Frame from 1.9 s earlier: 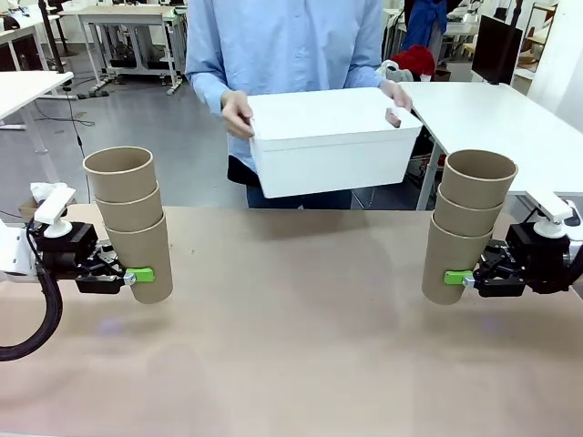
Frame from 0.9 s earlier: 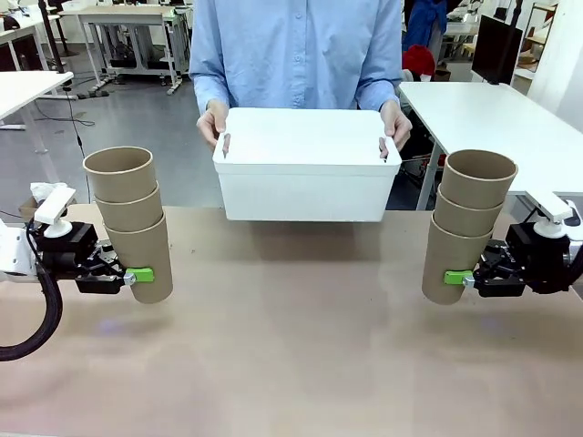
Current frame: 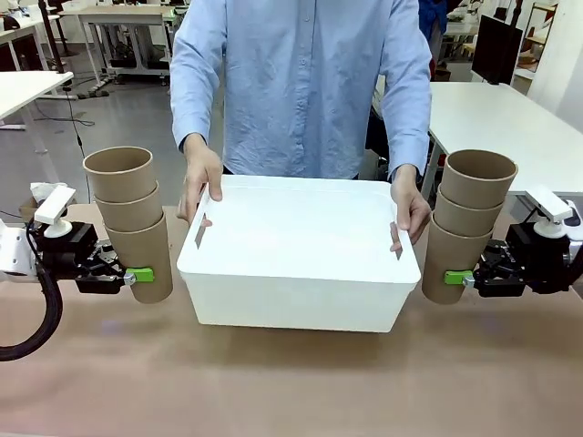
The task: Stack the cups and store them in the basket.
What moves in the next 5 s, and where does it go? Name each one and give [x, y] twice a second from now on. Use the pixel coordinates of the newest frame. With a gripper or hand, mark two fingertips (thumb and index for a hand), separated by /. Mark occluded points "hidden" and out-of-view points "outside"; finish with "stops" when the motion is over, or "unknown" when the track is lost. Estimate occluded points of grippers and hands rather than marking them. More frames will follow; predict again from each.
white plastic basket: [299, 253] [301, 256] [297, 260] [295, 262] [295, 264] [290, 259] [285, 254] stops
stack of brown cups: [465, 225] [465, 225] [465, 225] [465, 225] [465, 225] [465, 225] [465, 225] [465, 222] [453, 173] [391, 146] [330, 229]
hand on the left: [217, 198]/[191, 220] [212, 202]/[189, 223] [210, 208]/[185, 230] [208, 209]/[183, 231] [203, 212]/[183, 231] [203, 190]/[188, 213] [205, 167]/[194, 195] [208, 169]/[198, 194] stops
hand on the right: [404, 228]/[412, 235] [406, 226]/[414, 234] [404, 225]/[412, 233] [404, 228]/[412, 235] [404, 234]/[413, 241] [401, 249]/[409, 253] [398, 263]/[404, 265] [399, 269]/[406, 269] [403, 268]/[409, 270] [405, 266]/[411, 271] [402, 270]/[408, 274]
robot's right gripper: [431, 248]/[442, 276] [431, 248]/[442, 276] [431, 248]/[442, 276] [431, 248]/[442, 276] [431, 248]/[442, 276] [431, 248]/[442, 276] [431, 248]/[442, 276] [431, 248]/[443, 276] [451, 193]/[463, 217] [397, 182]/[394, 211] [347, 257]/[341, 291]

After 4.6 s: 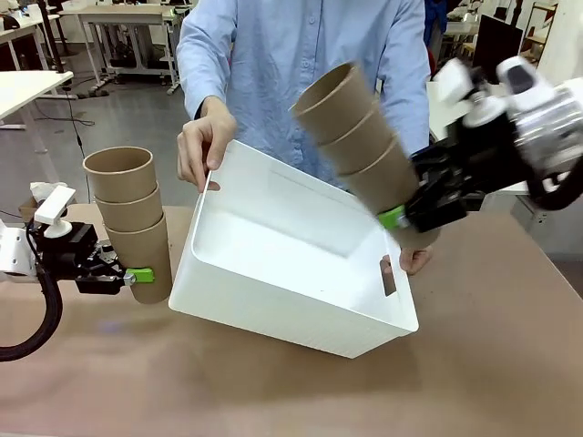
white plastic basket: [290, 254] [286, 256] [287, 259] [284, 260] [285, 262] [283, 259] [280, 261] [283, 263] [294, 259] [313, 249] [312, 249]
stack of brown cups: [367, 156] [321, 247] [314, 271] [311, 278] [310, 282] [291, 278] [293, 295] [297, 302] [312, 299] [333, 281] [332, 283]
hand on the left: [212, 168]/[202, 189] [210, 170]/[200, 192] [210, 175]/[200, 197] [205, 175]/[196, 197] [203, 178]/[194, 200] [201, 176]/[192, 196] [197, 181]/[188, 202] [194, 185]/[186, 205] [193, 188]/[185, 204] [199, 196]/[190, 210] [199, 195]/[190, 210]
hand on the right: [404, 267]/[411, 271] [401, 270]/[407, 275] [401, 273]/[407, 277] [400, 275]/[406, 279] [400, 278]/[407, 282] [400, 275]/[406, 279] [400, 275]/[406, 281] [404, 274]/[410, 280] [416, 257]/[424, 262] [433, 218]/[442, 227] [432, 223]/[440, 229]
robot's right gripper: [379, 195]/[374, 226] [347, 264]/[340, 298] [341, 283]/[335, 318] [334, 287]/[328, 324] [336, 291]/[329, 327] [318, 285]/[313, 320] [315, 278]/[310, 323] [343, 244]/[338, 286] [454, 179]/[454, 215] [517, 181]/[522, 210] [516, 181]/[522, 210]

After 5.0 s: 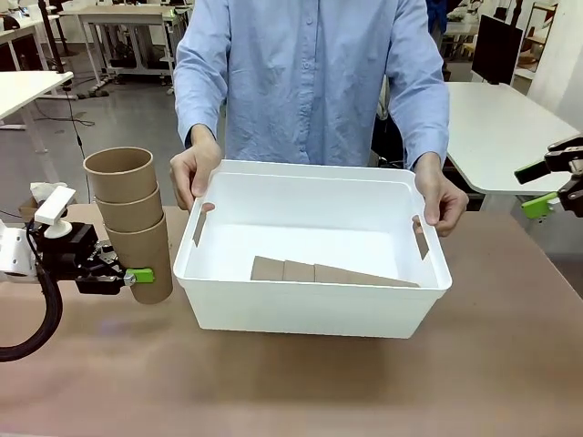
white plastic basket: [312, 249] [316, 244] [315, 243] [313, 243] [312, 242] [305, 245] stops
stack of brown cups: [133, 222] [133, 222] [132, 205] [132, 185] [131, 164] [206, 140] [263, 172] [290, 210] [302, 230] [300, 239] [291, 249]
stack of brown cups: [332, 283] [340, 280] [327, 282] [308, 285] [290, 289] [283, 290] stops
hand on the left: [199, 195]/[190, 210] [199, 207]/[193, 221] [198, 215]/[193, 228] [197, 222]/[193, 235] [197, 229]/[192, 241] [192, 232]/[187, 244] [188, 235]/[183, 247] [186, 236]/[180, 247] [185, 234]/[179, 247] [191, 235]/[185, 249] [189, 228]/[183, 239]
hand on the right: [432, 223]/[440, 229] [433, 202]/[439, 209] [427, 192]/[434, 200] [419, 186]/[429, 193] [412, 179]/[423, 187] [404, 182]/[414, 189] [403, 186]/[415, 192] [402, 189]/[414, 195] [402, 189]/[413, 196] [404, 193]/[414, 198] [405, 189]/[416, 194]
robot's left gripper: [154, 275]/[167, 246] [154, 275]/[167, 246] [154, 275]/[167, 246] [154, 275]/[167, 246] [151, 220]/[157, 193] [200, 199]/[199, 168] [248, 224]/[245, 191] [272, 259]/[268, 228] [280, 270]/[275, 240] [288, 270]/[282, 235] [273, 240]/[269, 207]

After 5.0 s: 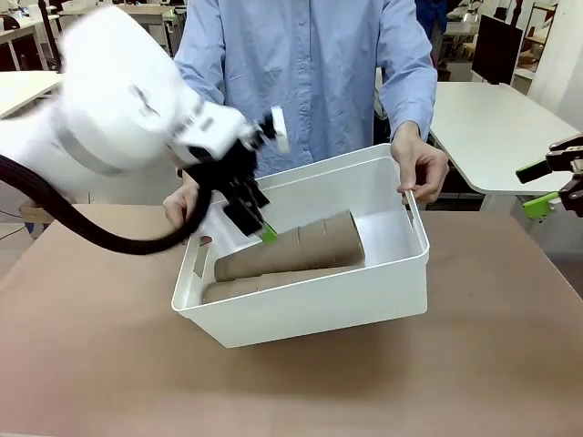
white plastic basket: [303, 248] [304, 241] [305, 235] [305, 228] [300, 217] [296, 174] [288, 154] [281, 151] [307, 147] [387, 122] [443, 89]
stack of brown cups: [291, 249] [288, 241] [285, 233] [282, 225] [279, 215] [281, 170] [274, 153] [264, 150] [288, 145] [382, 119] [441, 84]
stack of brown cups: [280, 290] [275, 278] [270, 266] [265, 255] [261, 253] hidden hidden hidden hidden hidden [463, 92]
hand on the left: [189, 228]/[183, 239] [190, 208]/[183, 221] [191, 188]/[184, 202] [190, 172]/[183, 187] [189, 164]/[182, 178] [200, 124]/[193, 137] [210, 117]/[204, 128] [200, 117]/[196, 128] [220, 116]/[220, 130] [337, 112]/[330, 119] [435, 86]/[424, 92]
hand on the right: [405, 189]/[416, 194] [413, 189]/[423, 195] [421, 188]/[430, 195] [426, 185]/[435, 193] [419, 172]/[428, 181] [403, 127]/[413, 137] [371, 117]/[379, 126] [356, 111]/[365, 119] [368, 102]/[379, 106] [425, 76]/[432, 77] [449, 50]/[455, 51]
robot's left gripper: [273, 240]/[269, 207] [149, 173]/[159, 149] [39, 167]/[60, 142] [42, 180]/[62, 152] stops

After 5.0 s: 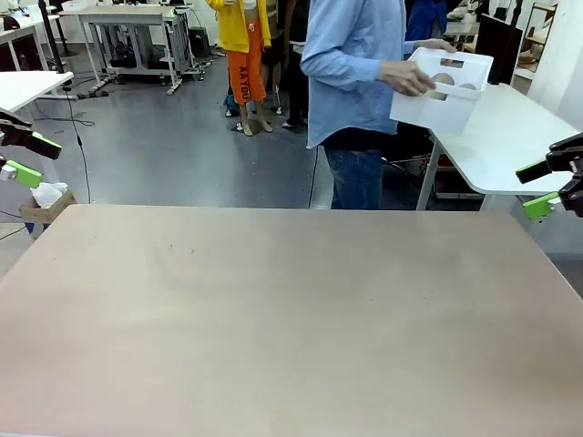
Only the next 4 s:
white plastic basket: [443, 89] [458, 91] [480, 93] [503, 105] [506, 111] stops
stack of brown cups: [441, 84] hidden hidden hidden hidden [489, 110] stops
stack of brown cups: [463, 92] [471, 98] [491, 101] [514, 113] stops
hand on the left: [435, 86]/[424, 92] [464, 88]/[456, 95] [495, 90]/[488, 98] [525, 103]/[519, 111] [515, 114]/[510, 121] [447, 140]/[442, 148] [387, 169]/[383, 179] [386, 165]/[383, 175] [382, 167]/[380, 178]
hand on the right: [449, 50]/[455, 51] [444, 54]/[451, 55] [456, 58]/[463, 59] [477, 69]/[485, 70] [480, 77]/[488, 78] outside outside outside outside

